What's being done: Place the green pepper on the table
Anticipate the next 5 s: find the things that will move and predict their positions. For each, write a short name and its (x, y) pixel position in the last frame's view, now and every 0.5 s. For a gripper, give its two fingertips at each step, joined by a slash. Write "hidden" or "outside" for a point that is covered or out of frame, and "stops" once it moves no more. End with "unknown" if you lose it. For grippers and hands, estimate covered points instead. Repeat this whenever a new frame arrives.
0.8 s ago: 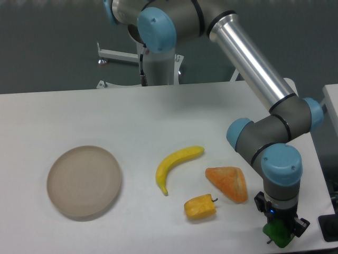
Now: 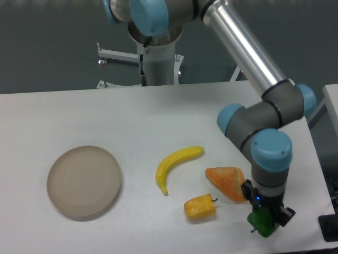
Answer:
green pepper: (263, 221) (245, 196) (231, 158) (239, 126) (237, 110) (230, 111) (226, 111) (225, 111) stops
gripper: (273, 222)/(262, 214) (253, 197)/(242, 188) (237, 159)/(230, 150) (244, 127)/(239, 118) (241, 111)/(237, 102) (234, 112)/(228, 104) (231, 112)/(226, 104) (229, 113)/(223, 103) (229, 113)/(223, 102) (228, 113)/(222, 102) (228, 114)/(220, 101)

